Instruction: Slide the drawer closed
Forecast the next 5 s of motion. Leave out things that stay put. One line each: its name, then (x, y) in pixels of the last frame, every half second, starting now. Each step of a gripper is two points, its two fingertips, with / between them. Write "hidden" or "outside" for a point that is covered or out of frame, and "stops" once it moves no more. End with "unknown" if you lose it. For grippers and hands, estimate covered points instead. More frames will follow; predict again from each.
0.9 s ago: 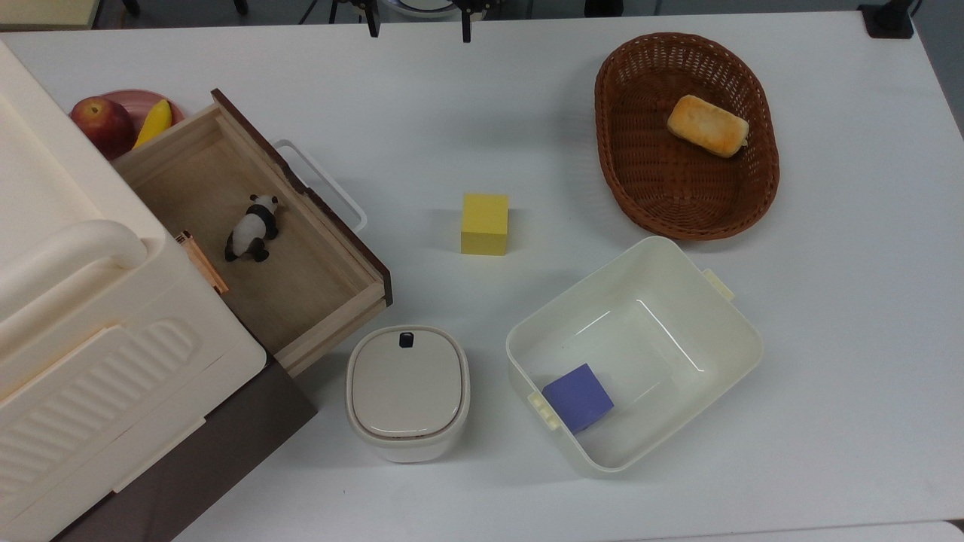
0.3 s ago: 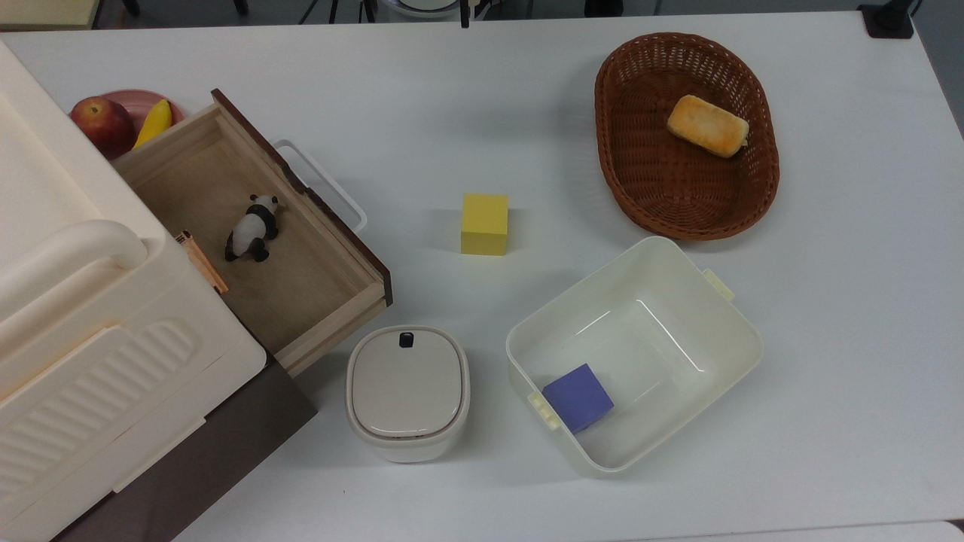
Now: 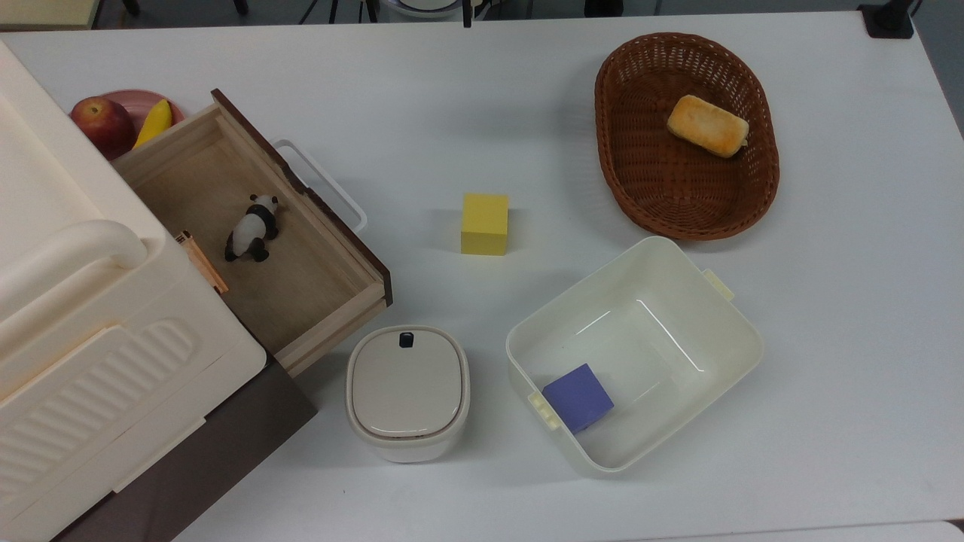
wooden drawer with white handle: (249, 236) (249, 236) (249, 236) (249, 236) (249, 236) (249, 236) (247, 236) (246, 237) (230, 247) (208, 259) (191, 270)
toy panda: (253, 227) (253, 227) (253, 227) (253, 227) (253, 227) (253, 227) (253, 227) (251, 228) (235, 239) (213, 251) (196, 261)
gripper: (380, 19)/(464, 23) (401, 29)/(447, 31) (425, 42)/(426, 42) (429, 64)/(430, 64) (435, 109)/(435, 109) (403, 152)/(404, 152) (356, 195)/(357, 196) (355, 195)/(355, 196) (336, 203)/(336, 203) (318, 211)/(318, 211) (295, 218)/(296, 218)

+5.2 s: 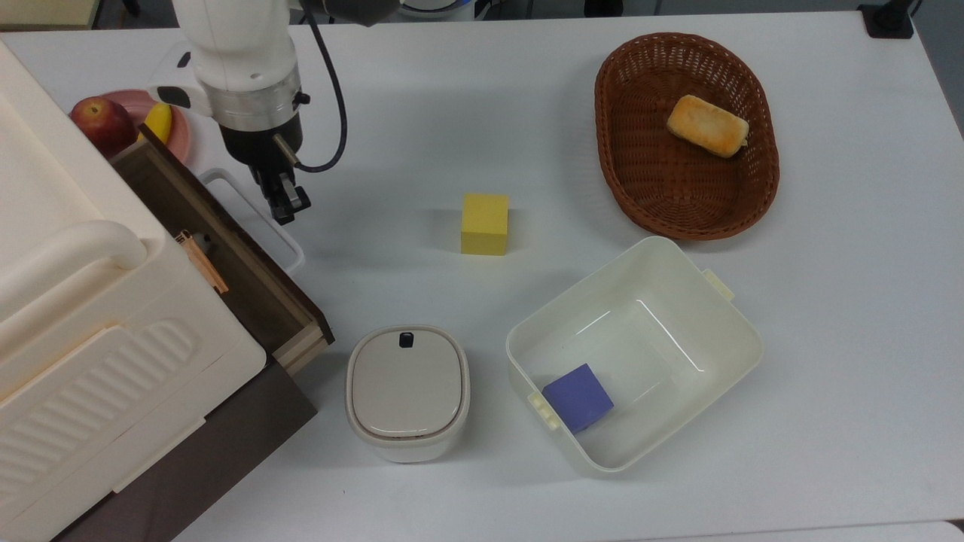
wooden drawer with white handle: (185, 274) (166, 288) (147, 303) (136, 312) stops
gripper: (287, 220)/(287, 221) (267, 231)/(267, 231) (238, 230)/(238, 230) (224, 233)/(224, 234) (283, 249)/(283, 250) (423, 230)/(424, 230) (440, 122)/(441, 122) (411, 95)/(430, 93) (353, 70)/(439, 66) (356, 40)/(443, 43) (344, 35)/(431, 39)

